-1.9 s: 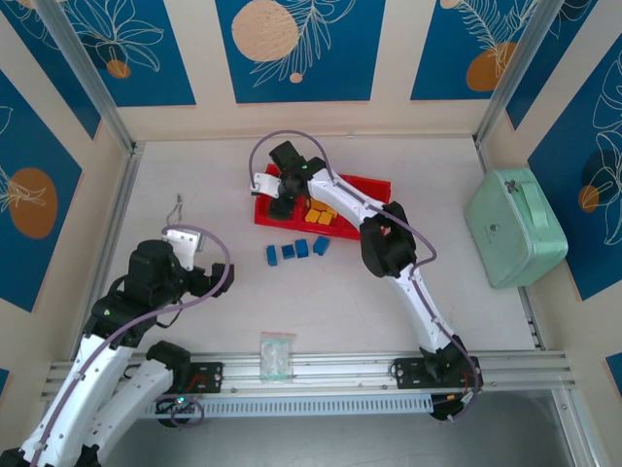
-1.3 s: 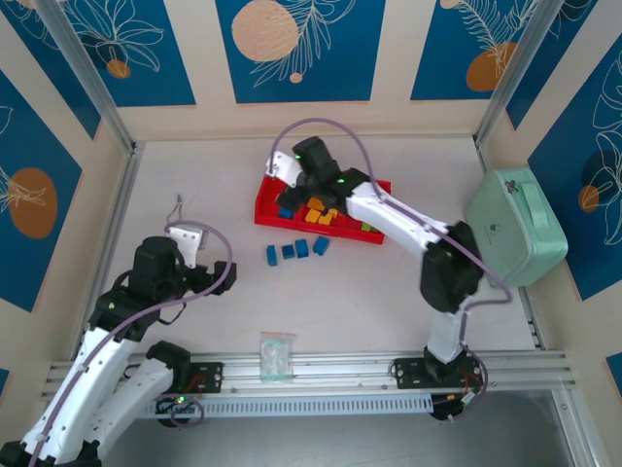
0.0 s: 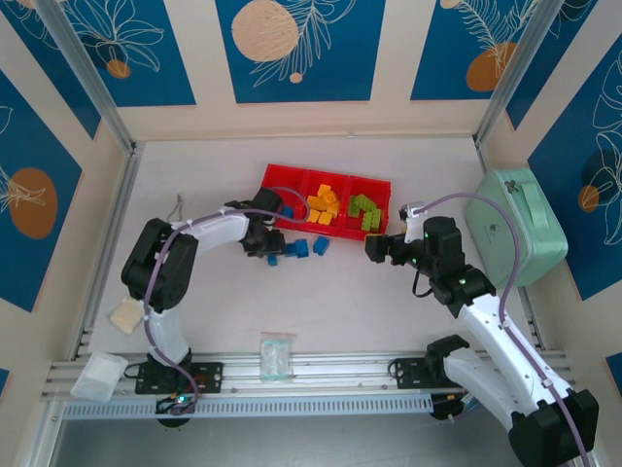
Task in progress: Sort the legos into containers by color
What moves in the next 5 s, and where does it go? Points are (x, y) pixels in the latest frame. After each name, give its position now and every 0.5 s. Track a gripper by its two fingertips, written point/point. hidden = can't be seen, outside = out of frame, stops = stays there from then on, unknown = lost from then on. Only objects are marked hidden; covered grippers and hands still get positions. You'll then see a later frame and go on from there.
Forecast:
blue lego brick: (271, 255) (265, 251) (275, 206) hidden (281, 186) stops
robot's left gripper: (264, 252)/(278, 252) (263, 245)/(270, 245) (273, 184)/(281, 185) (269, 192)/(288, 193) (266, 227)/(291, 234) (270, 247)/(294, 253) (271, 244)/(289, 247) (240, 244)/(258, 246) (239, 246)/(261, 246) (260, 245)/(281, 245) (266, 249)/(277, 248)
robot's right gripper: (371, 237)/(403, 231) (370, 236)/(403, 230) (376, 237)/(408, 236) (373, 241)/(403, 240) (368, 234)/(397, 233) (365, 244)/(394, 244) (367, 246)/(398, 247) (368, 246)/(398, 249) stops

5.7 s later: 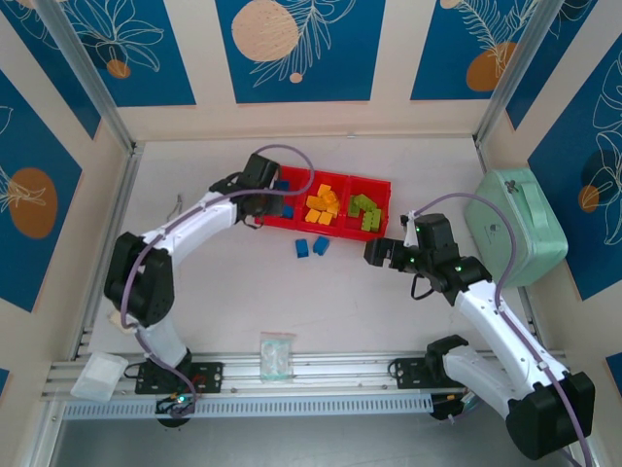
blue lego brick: (301, 248) (301, 248) (301, 248) (301, 248) hidden (289, 249) hidden hidden (284, 197) hidden hidden
robot's left gripper: (269, 203)/(276, 204) (274, 193)/(283, 193) (264, 195)/(286, 197) (281, 239)/(304, 241) (288, 249)/(308, 250) (283, 248)/(293, 249) (272, 225)/(282, 226) (270, 193)/(280, 193) (270, 192)/(287, 192) (278, 218)/(302, 225) (304, 241)/(326, 253)
robot's right gripper: (370, 249)/(402, 253) (377, 255)/(410, 260) (374, 257)/(407, 260) (370, 255)/(403, 258) (369, 260)/(401, 263) (366, 263)/(398, 266) (360, 263)/(392, 264) (356, 270)/(388, 268) (356, 275)/(388, 272) (364, 272)/(397, 269) (377, 267)/(410, 268)

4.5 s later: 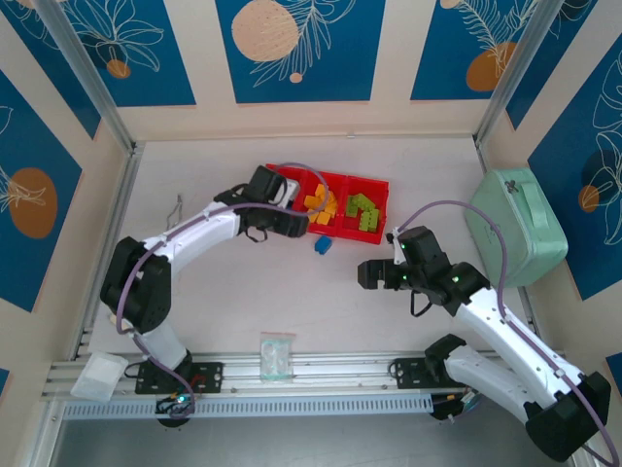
blue lego brick: (323, 245) hidden hidden hidden hidden hidden hidden (271, 200) stops
robot's left gripper: (279, 219)/(302, 226) (304, 241)/(327, 253) (312, 244)/(334, 254) (319, 243)/(333, 249) (317, 238)/(326, 242) (272, 166)/(282, 167) (264, 186)/(284, 187) (213, 202)/(249, 204) (172, 234)/(207, 231) (188, 232)/(221, 234) (187, 221)/(220, 223)
robot's right gripper: (364, 272)/(398, 269) (377, 267)/(410, 268) (378, 267)/(411, 269) (378, 268)/(411, 270) (381, 267)/(415, 270) (396, 259)/(429, 267) (401, 257)/(434, 267) (397, 252)/(431, 254) (391, 230)/(423, 228) (392, 220)/(422, 219) (392, 220)/(422, 219)

